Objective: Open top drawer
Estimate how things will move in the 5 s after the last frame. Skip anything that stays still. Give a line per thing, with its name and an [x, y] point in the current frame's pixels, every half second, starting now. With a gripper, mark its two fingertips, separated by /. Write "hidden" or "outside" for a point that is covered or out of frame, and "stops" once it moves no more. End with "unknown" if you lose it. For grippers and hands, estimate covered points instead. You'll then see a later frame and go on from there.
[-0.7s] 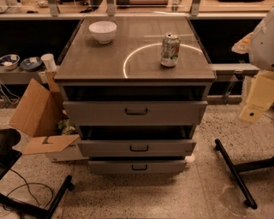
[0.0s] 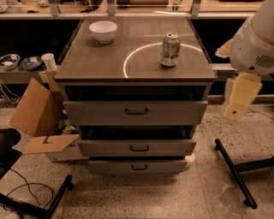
grey top drawer: [135, 106] [135, 106] [135, 106] [135, 106] [135, 106] [135, 106] [135, 106] [135, 107] [135, 110] [135, 116] [135, 117]
robot gripper with yellow fingers: [229, 121]/[224, 115] [213, 124]/[210, 117] [198, 126]/[196, 119] [186, 131]/[184, 123] [181, 137]/[179, 127] [178, 139]/[176, 128] [175, 136]/[174, 126] [173, 131]/[172, 121] [174, 122]/[173, 116] [176, 130]/[175, 122] [178, 132]/[176, 124]

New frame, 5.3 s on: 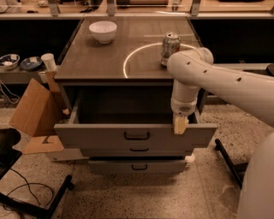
grey top drawer: [135, 118] [135, 119] [135, 120] [135, 121] [135, 121] [135, 121] [135, 121] [135, 123] [134, 124] [135, 137] [135, 143]
robot gripper with yellow fingers: [179, 134]/[177, 126] [179, 136]/[178, 128] [180, 138]/[179, 130] [181, 139]/[180, 131] [182, 141]/[180, 133] [183, 147]/[181, 135] [184, 153]/[182, 138] [187, 161]/[184, 145] [189, 170]/[187, 152] [194, 175]/[193, 166] [205, 189]/[202, 180]

